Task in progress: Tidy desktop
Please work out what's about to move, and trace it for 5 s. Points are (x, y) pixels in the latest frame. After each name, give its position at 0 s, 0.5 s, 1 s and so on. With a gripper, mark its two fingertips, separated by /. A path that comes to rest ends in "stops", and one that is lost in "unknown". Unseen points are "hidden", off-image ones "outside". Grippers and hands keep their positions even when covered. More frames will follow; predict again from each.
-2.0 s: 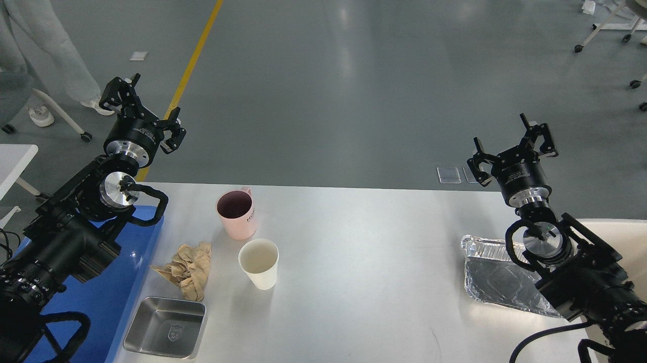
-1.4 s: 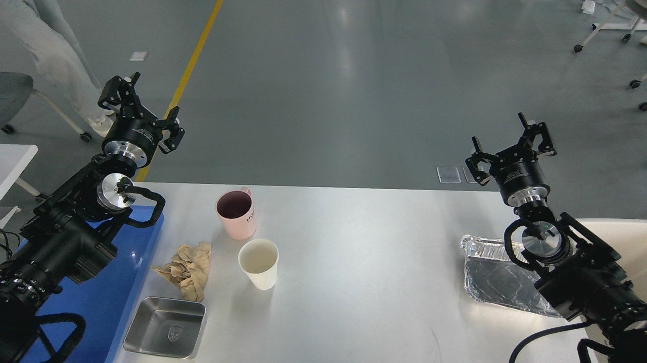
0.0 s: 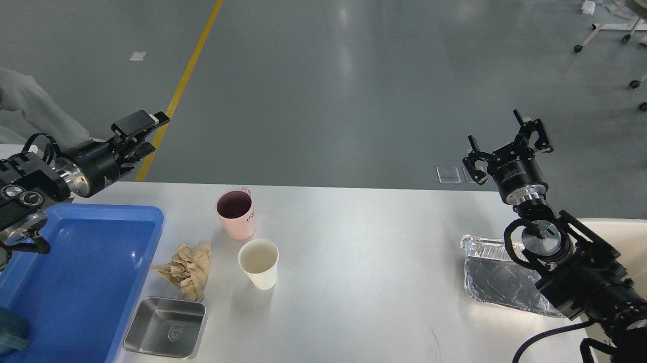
pink mug: (237, 214) (237, 214) (237, 214) (237, 214) (237, 214) (237, 214) (238, 214) (235, 215) (212, 205) (177, 186) (127, 159)
robot's left gripper: (165, 112)/(152, 140) (116, 129)/(91, 150) (92, 155)/(52, 160) (97, 154)/(55, 155) (166, 181)/(135, 186) (218, 188)/(189, 191) (223, 198)/(201, 200) (224, 209)/(216, 209) (219, 215)/(219, 215) (198, 188)/(198, 188) (105, 154)/(105, 154)
robot's right gripper: (513, 107)/(472, 131) (504, 108)/(465, 133) (499, 107)/(461, 133) (494, 109)/(457, 136) (491, 110)/(455, 137) (492, 111)/(456, 138) (497, 114)/(460, 141) (505, 114)/(469, 141) (506, 116)/(469, 143) (503, 111)/(466, 138) (499, 112)/(462, 139)

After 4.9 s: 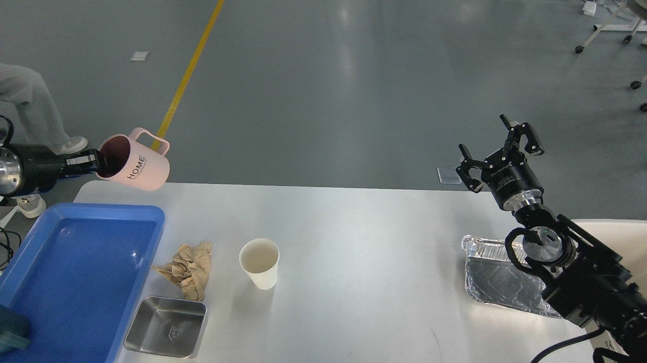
pink mug: (134, 161) (61, 140) (9, 166) (25, 234) (53, 295) (50, 318) (53, 330) stops
robot's left gripper: (115, 161)/(115, 161) (23, 109)/(23, 109) outside outside (35, 295)/(35, 295) (27, 309)/(26, 309) (37, 313)/(13, 314) (53, 278)/(16, 289) (72, 171)/(66, 203) (48, 200)/(38, 235) (14, 248)/outside
robot's right gripper: (499, 112)/(462, 139) (495, 111)/(458, 138) (495, 112)/(458, 139) (494, 112)/(458, 139) (493, 114)/(457, 141) (491, 114)/(456, 142) (491, 114)/(456, 142) (484, 114)/(450, 143) (474, 115)/(440, 144) (473, 117)/(440, 146) (467, 120)/(435, 149)

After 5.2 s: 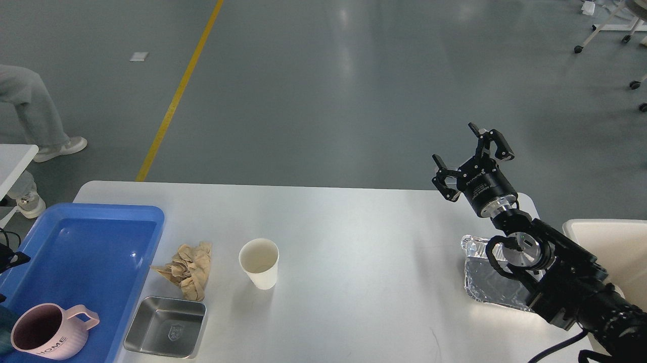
stainless steel tray: (166, 327) (166, 327) (166, 327) (166, 327) (166, 327) (166, 327) (167, 327) (174, 328) (179, 318) (157, 275) (102, 216)
robot's left gripper: (19, 255)/outside (69, 256)/(47, 288) (97, 292)/(75, 325) (111, 315)/(87, 347) (136, 326)/(112, 357) (153, 332)/(131, 362) (154, 339)/(143, 354) (154, 349)/(153, 351) (160, 342)/(160, 342) (134, 280)/(133, 282) (75, 223)/(74, 226)

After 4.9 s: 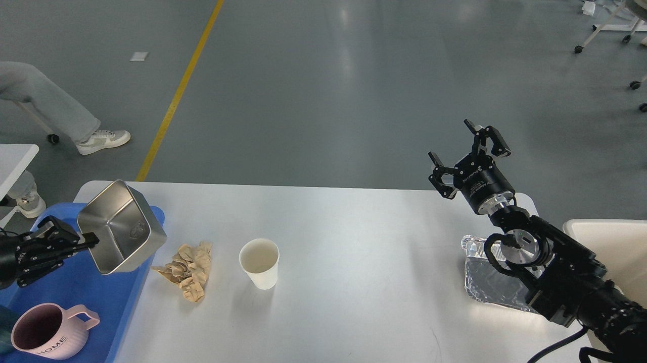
stainless steel tray: (121, 228) (53, 186) (18, 200) (28, 222) (50, 244) (68, 260) (68, 265) stops
robot's left gripper: (93, 234)/(92, 236) (22, 193)/(20, 195) outside outside (28, 253)/(27, 256) (40, 265)/(38, 268) (45, 263)/(40, 276) (32, 173)/(41, 204) (53, 104)/(78, 143) (73, 66)/(111, 103) (103, 84)/(147, 113)
robot's right gripper: (463, 117)/(431, 147) (465, 117)/(433, 146) (466, 117)/(434, 146) (468, 118)/(436, 148) (468, 122)/(436, 152) (470, 122)/(439, 152) (474, 121)/(442, 151) (474, 113)/(442, 143) (508, 107)/(474, 137) (526, 103)/(490, 134) (530, 99)/(501, 135)

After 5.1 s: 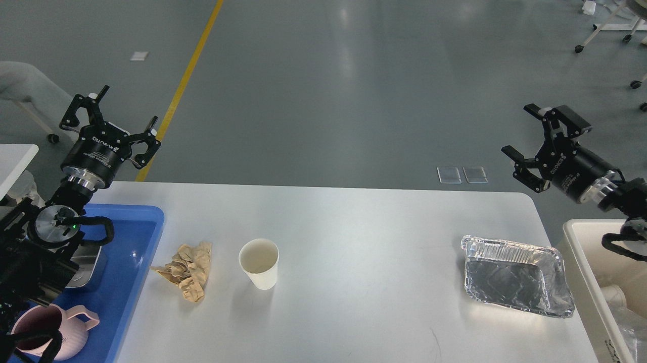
aluminium foil tray: (517, 276) (517, 276) (517, 276) (517, 276) (519, 275) (523, 273) (511, 284) (501, 284) (495, 284) (477, 264) (437, 223)
robot's left gripper: (112, 89)/(155, 117) (126, 94)/(170, 119) (127, 91)/(171, 115) (124, 90)/(169, 114) (122, 89)/(167, 114) (123, 90)/(167, 114) (122, 89)/(166, 114) (124, 90)/(168, 115) (126, 91)/(170, 116) (124, 92)/(168, 118) (98, 86)/(144, 113)
robot's right gripper: (522, 102)/(503, 141) (536, 164)/(552, 190) (604, 179)/(632, 199) (578, 220)/(613, 230) (533, 276)/(568, 279) (530, 284)/(563, 281) (530, 281)/(552, 279) (536, 273)/(538, 273) (531, 281)/(531, 281) (518, 251)/(518, 251) (462, 212)/(462, 212)

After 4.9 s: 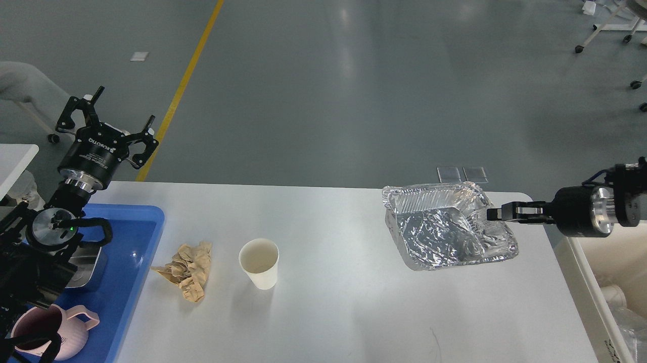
aluminium foil tray: (448, 226) (410, 214) (381, 207) (380, 212) (380, 211) (378, 213) (371, 219) stops
robot's left gripper: (107, 89)/(152, 115) (97, 87)/(140, 116) (58, 94)/(98, 127) (102, 135)/(127, 167) (111, 128)/(112, 165) (89, 176)/(71, 211) (65, 192)/(33, 223) (51, 179)/(13, 205) (128, 210)/(98, 232) (204, 231)/(178, 248) (230, 239)/(208, 252)
robot's right gripper: (483, 213)/(483, 213) (432, 198)/(432, 198) (422, 202)/(422, 202) (421, 205)/(421, 205) (421, 206)/(421, 206) (418, 208)/(418, 208) (411, 211)/(411, 211) (411, 210)/(411, 210) (411, 208)/(411, 208) (413, 212)/(413, 212) (411, 215)/(411, 215)

